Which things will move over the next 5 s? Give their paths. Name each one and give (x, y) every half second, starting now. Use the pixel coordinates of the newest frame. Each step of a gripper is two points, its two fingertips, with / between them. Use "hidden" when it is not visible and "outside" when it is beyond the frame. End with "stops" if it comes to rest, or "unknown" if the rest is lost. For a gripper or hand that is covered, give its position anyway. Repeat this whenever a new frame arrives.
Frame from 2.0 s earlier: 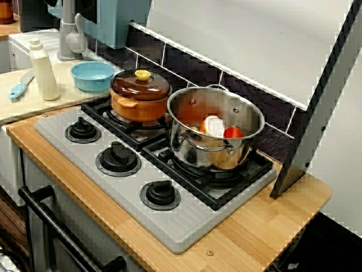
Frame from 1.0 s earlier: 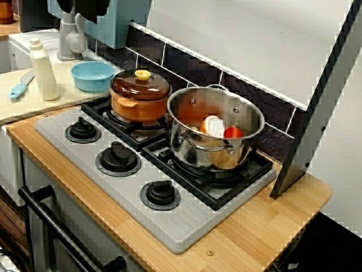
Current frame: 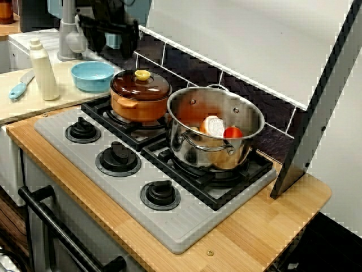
light blue bowl: (93, 76) (93, 76) (93, 76) (93, 76) (93, 76) (93, 76) (93, 72) (93, 61) (96, 29) (98, 7) (98, 1)
black robot gripper: (98, 52)/(127, 58) (99, 57)/(127, 66) (96, 59)/(123, 68) (96, 67)/(123, 77) (95, 76)/(123, 87) (95, 79)/(118, 90) (102, 75)/(111, 85) (105, 65)/(112, 75) (110, 33)/(117, 41) (113, 10)/(120, 17) (113, 3)/(120, 9)

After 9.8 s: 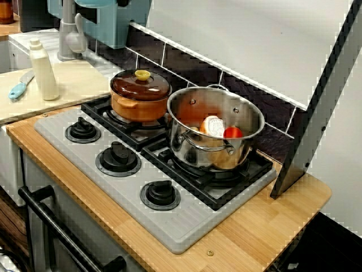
light blue bowl: (95, 0) (93, 6) (100, 13) (109, 19) (120, 30) (134, 37) (141, 29) (133, 9) (118, 2) hidden hidden
black robot gripper: (114, 1)/(123, 7) (112, 12)/(121, 19) (119, 21)/(129, 29) (129, 27)/(140, 36) (140, 39)/(152, 48) (153, 46)/(164, 55) (158, 38)/(169, 46) (149, 16)/(160, 23) (134, 8)/(144, 16) (124, 2)/(134, 5) outside

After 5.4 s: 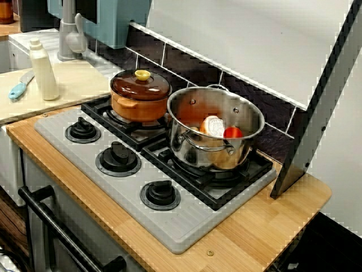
light blue bowl: hidden hidden (156, 4) (164, 13) (175, 22) (187, 31) (202, 39) (216, 46) (220, 41) (221, 33) (223, 27)
black robot gripper: outside (163, 3)/(174, 8) (173, 11)/(184, 19) (182, 23)/(193, 31) (195, 34)/(206, 43) (208, 44)/(218, 54) (222, 51)/(232, 61) (236, 58)/(247, 68) (240, 51)/(250, 61) (241, 40)/(252, 51) (243, 31)/(254, 41)

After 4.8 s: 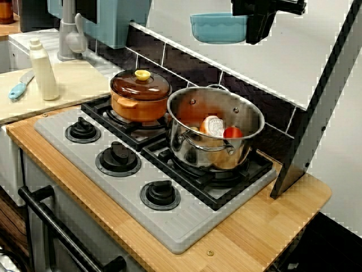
light blue bowl: (221, 28) (223, 20) (221, 12) (220, 8) (221, 4) (222, 2) (221, 0) (214, 4) (208, 12) (207, 6) (206, 5)
black robot gripper: (242, 34)/(252, 44) (244, 24)/(255, 34) (243, 14)/(254, 23) (242, 8)/(253, 16) (244, 2)/(255, 8) (246, 0)/(257, 5) outside (237, 2)/(249, 6) (231, 11)/(242, 20) (230, 3)/(241, 12) (229, 2)/(240, 10)

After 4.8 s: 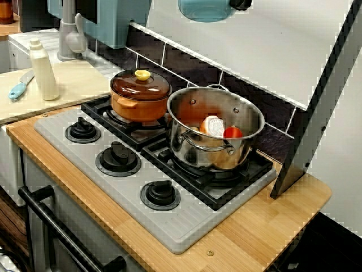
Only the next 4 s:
light blue bowl: (207, 5) (205, 5) (203, 1) (199, 5) (191, 3) (184, 4) (177, 3) (170, 2) (162, 0)
black robot gripper: (230, 2)/(241, 10) (228, 2)/(239, 10) (226, 0)/(236, 3) (221, 3)/(233, 11) (213, 1)/(224, 9) (206, 2)/(217, 10) (199, 2)/(210, 8) (191, 1)/(202, 5) (184, 0)/(195, 2)

